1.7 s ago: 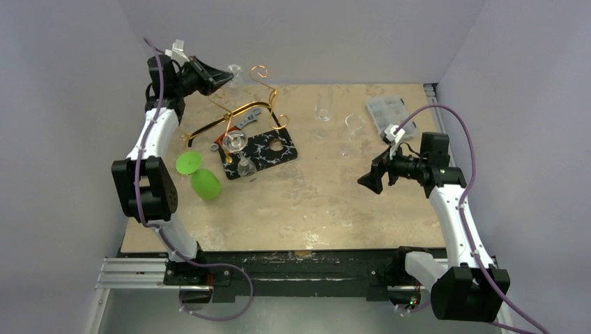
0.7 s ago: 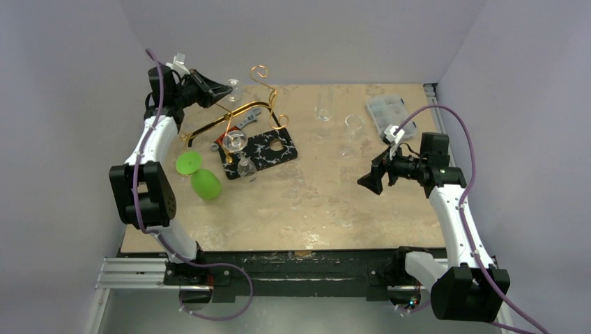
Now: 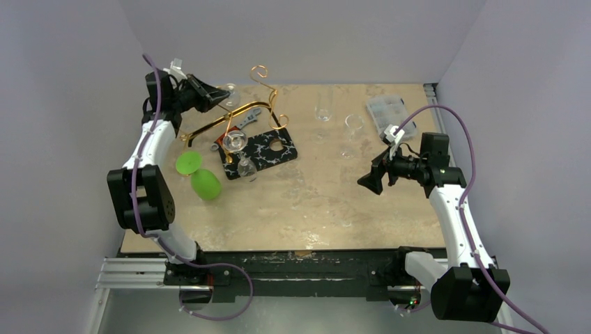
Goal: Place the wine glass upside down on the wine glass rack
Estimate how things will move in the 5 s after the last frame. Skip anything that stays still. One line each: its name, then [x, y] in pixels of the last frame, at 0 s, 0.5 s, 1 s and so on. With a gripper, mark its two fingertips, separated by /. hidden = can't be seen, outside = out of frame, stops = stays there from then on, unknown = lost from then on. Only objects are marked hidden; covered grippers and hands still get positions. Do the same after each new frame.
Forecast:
clear wine glass: [231, 95] [228, 97] [225, 99] [223, 101] [221, 102] [219, 102] [219, 102] [218, 100] [217, 95] stops
robot's left gripper: [228, 93]/[228, 93] [226, 96]/[226, 96] [221, 98]/[221, 98] [218, 99]/[218, 99] [215, 98]/[215, 98] [212, 98]/[213, 98] [212, 99]/[212, 99] [211, 98]/[211, 98] [210, 90]/[210, 90] [214, 87]/[214, 87] [217, 88]/[217, 88]

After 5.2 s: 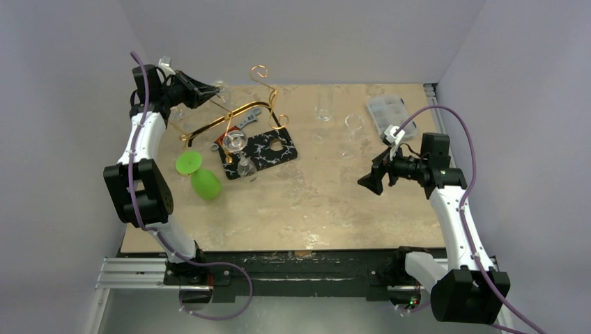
robot's left gripper: [219, 89]/[219, 89] [219, 93]/[219, 93] [220, 97]/[222, 92] [219, 102]/[222, 93] [216, 112]/[221, 100] [212, 121]/[219, 111] [214, 130]/[224, 129] [213, 141]/[232, 146] [208, 145]/[230, 150] stops
robot's right gripper: [358, 181]/[371, 162] [358, 181]/[371, 162] [358, 181]/[371, 162] [358, 181]/[371, 162] [358, 181]/[371, 162] [358, 180]/[371, 162] [359, 182]/[371, 162] [360, 185]/[372, 165] [362, 177]/[374, 157] [364, 169]/[379, 151] [366, 160]/[383, 143]

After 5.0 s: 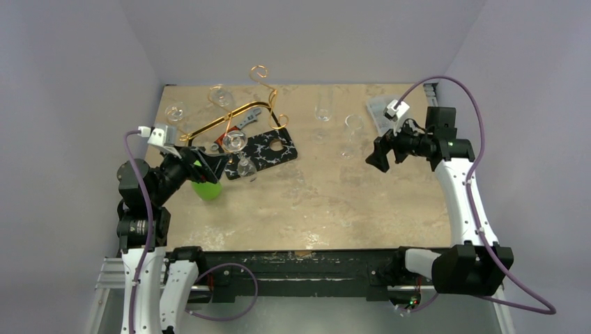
tall clear wine glass: [351, 135] [351, 135] [351, 135] [351, 135] [351, 135] [351, 135] [351, 135] [352, 135] [354, 139] [352, 148] [344, 167]
robot's left gripper: [206, 148]/[229, 153] [207, 148]/[230, 154] [207, 148]/[230, 154] [207, 148]/[230, 154] [207, 148]/[230, 154] [207, 148]/[230, 154] [206, 148]/[229, 154] [206, 148]/[229, 154] [206, 148]/[229, 154] [207, 148]/[230, 155] [221, 151]/[240, 157]
robot's right gripper: [366, 159]/[383, 142] [368, 155]/[385, 139] [371, 155]/[388, 138] [370, 151]/[388, 137] [370, 150]/[389, 136] [374, 141]/[393, 129] [368, 117]/[379, 111] [363, 119]/[367, 117] [363, 119]/[363, 119] [363, 126]/[363, 126] [355, 155]/[355, 155]

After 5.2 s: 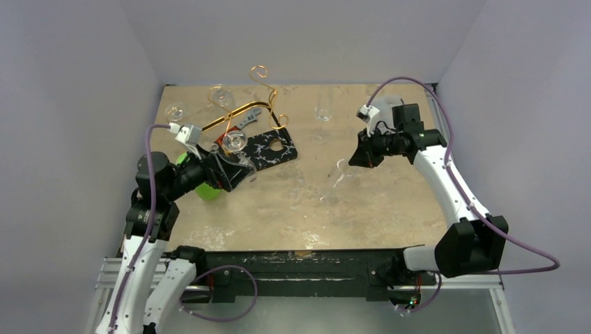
tall clear wine glass: [337, 180] [335, 181] [338, 182] [338, 186] [337, 187] [338, 188] [338, 188] [338, 188] [344, 192] [348, 195] [348, 195]
robot's left gripper: [234, 159]/[251, 167] [265, 183]/[282, 191] [281, 198]/[299, 201] [282, 202]/[300, 200] [287, 202]/[305, 197] [287, 201]/[304, 195] [285, 201]/[303, 195] [288, 198]/[303, 191] [292, 201]/[305, 192] [296, 206]/[310, 198] [292, 202]/[307, 195]
robot's right gripper: [349, 162]/[349, 162] [349, 165]/[349, 165] [354, 164]/[354, 164] [352, 170]/[352, 170] [351, 170]/[351, 170] [351, 171]/[351, 171] [351, 170]/[351, 170] [351, 170]/[351, 170] [352, 170]/[352, 170] [355, 172]/[356, 172] [351, 175]/[359, 164]

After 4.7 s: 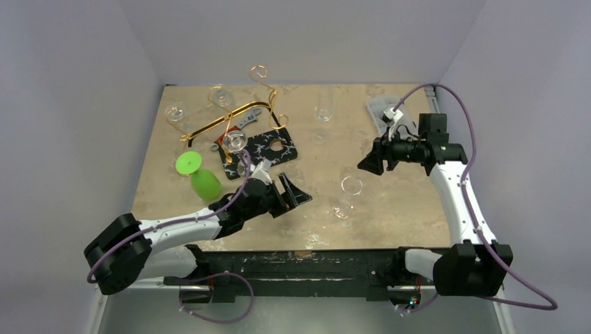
tall clear wine glass: [348, 195] [348, 195] [348, 194] [348, 194] [347, 192] [339, 187] [333, 184] [331, 184] [331, 188] [329, 192] [320, 200]
robot's left gripper: [296, 205]/[310, 197] [290, 201]/[305, 195] [290, 201]/[305, 195] [289, 201]/[304, 196] [289, 202]/[304, 196] [290, 202]/[305, 196] [297, 202]/[309, 195] [303, 203]/[311, 197] [305, 199]/[305, 199] [300, 201]/[300, 201] [287, 204]/[287, 204]
robot's right gripper: [358, 165]/[365, 157] [353, 175]/[362, 163] [355, 177]/[365, 163] [354, 177]/[357, 171] [352, 177]/[352, 177] [350, 170]/[350, 170] [348, 169]/[348, 169] [347, 168]/[347, 168] [347, 167]/[347, 167] [348, 182]/[352, 169] [359, 182]/[365, 164]

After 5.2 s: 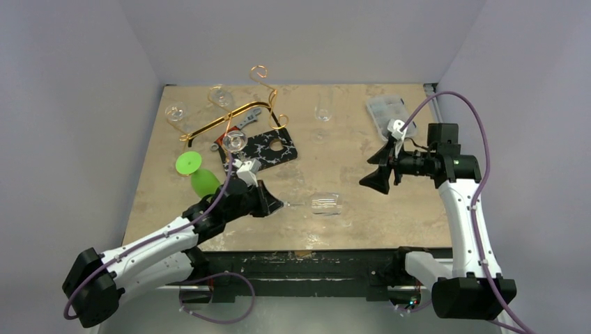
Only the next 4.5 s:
tall clear wine glass: [315, 204] [312, 211] [306, 208] [299, 203] [294, 196] [295, 185] [300, 175] [304, 164] [305, 152] [300, 141]
robot's left gripper: [282, 203]/[282, 203] [279, 199]/[279, 199] [274, 185]/[274, 185] [272, 176]/[272, 176] [268, 163]/[268, 163] [269, 153]/[269, 153] [271, 144]/[271, 144] [281, 126]/[281, 126] [292, 117]/[292, 117] [291, 107]/[291, 107]

